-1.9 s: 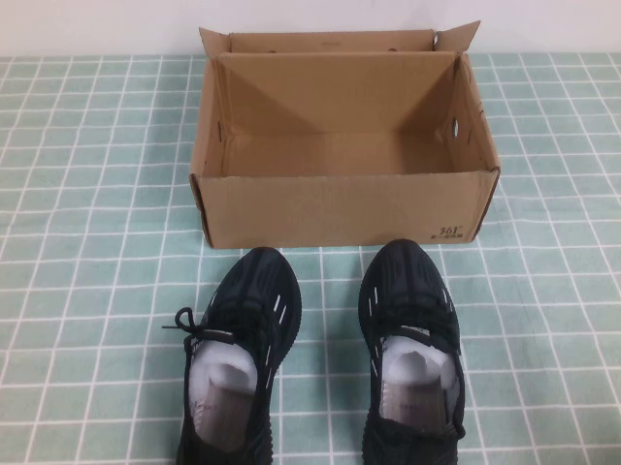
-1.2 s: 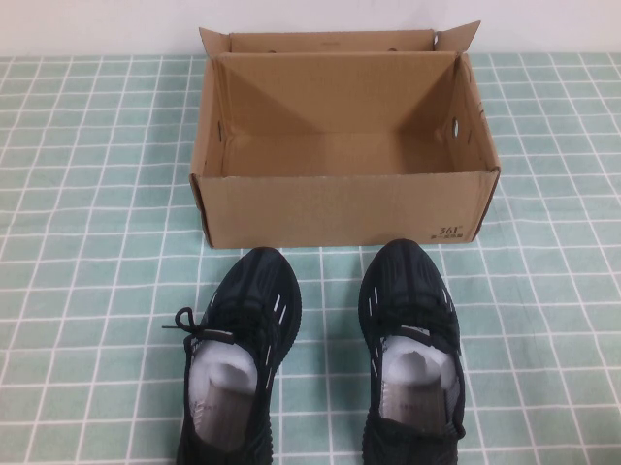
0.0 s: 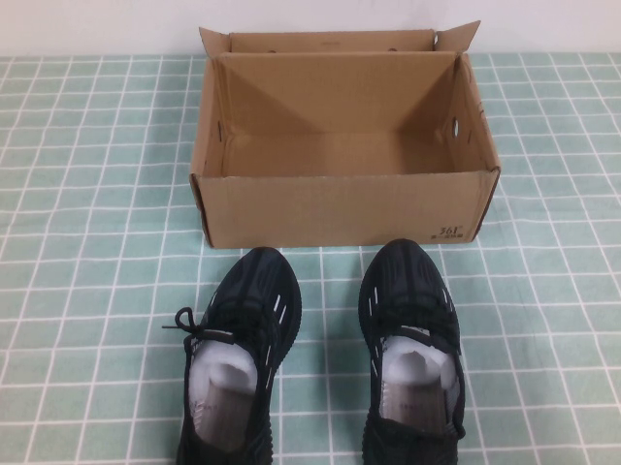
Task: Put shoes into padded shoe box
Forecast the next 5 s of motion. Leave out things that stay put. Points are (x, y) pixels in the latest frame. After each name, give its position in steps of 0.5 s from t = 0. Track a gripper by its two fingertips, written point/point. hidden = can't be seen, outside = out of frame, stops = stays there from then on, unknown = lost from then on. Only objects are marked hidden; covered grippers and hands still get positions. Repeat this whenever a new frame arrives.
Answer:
black sneaker with tucked laces: (411, 355) (411, 355) (411, 355) (411, 355) (411, 355) (411, 355) (416, 350) (414, 340) (375, 249) (319, 86) (312, 53)
robot's right gripper: outside outside outside (572, 333)/(576, 328) (437, 338)/(448, 316) (405, 365)/(418, 304) (411, 326)/(422, 284) (444, 303)/(446, 300) (413, 134)/(416, 132) (376, 30)/(378, 30) (360, 38)/(362, 39)

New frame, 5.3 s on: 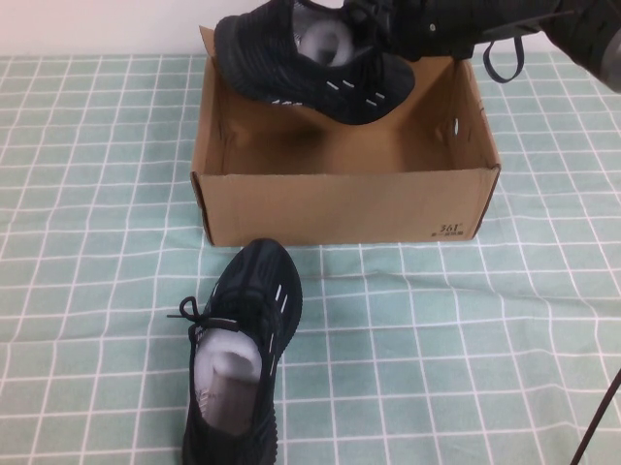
black sneaker with tucked laces: (312, 61) (325, 65) (338, 68) (349, 80) (354, 118) (355, 124) (353, 134) stops
robot's right gripper: (356, 39)/(358, 40) (361, 11)/(363, 12) (372, 13)/(374, 14) (386, 54)/(388, 55) (374, 101)/(376, 102) (367, 73)/(390, 81) outside outside outside outside outside

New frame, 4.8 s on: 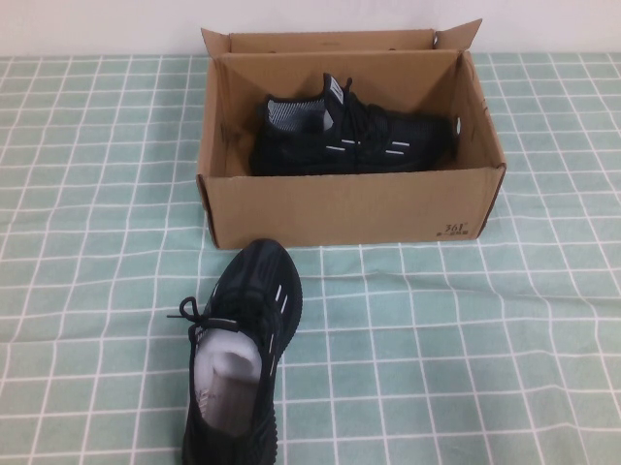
robot's left gripper: outside outside outside outside outside outside outside outside outside outside (70, 315)/(71, 316)

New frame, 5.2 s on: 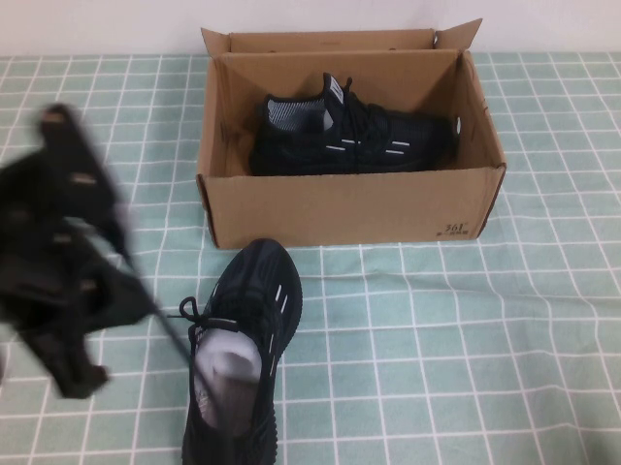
black sneaker with lace bow: (242, 353) (242, 353) (242, 353) (280, 348) (319, 344) (380, 58) (371, 75) (359, 110) (344, 141) (332, 161) (330, 167)
robot's left gripper: (143, 308)/(144, 311) (216, 291)/(223, 353) (241, 293)/(245, 344) (241, 320)/(241, 322) (285, 260)/(285, 260) outside (400, 7)/(401, 7) (399, 75)/(399, 75) (368, 94)/(368, 94) (365, 153)/(365, 153) (336, 128)/(378, 121)

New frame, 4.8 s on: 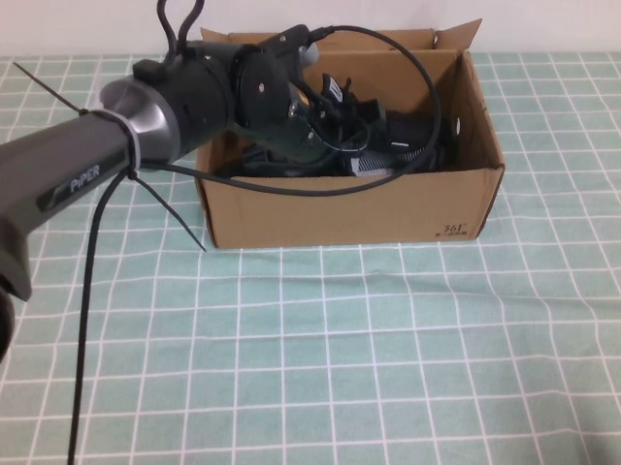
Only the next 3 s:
robot's left gripper: (352, 159)/(381, 149) (255, 29)/(274, 34) (226, 81)/(226, 82) (151, 283)/(151, 283) (78, 169)/(78, 170) outside outside

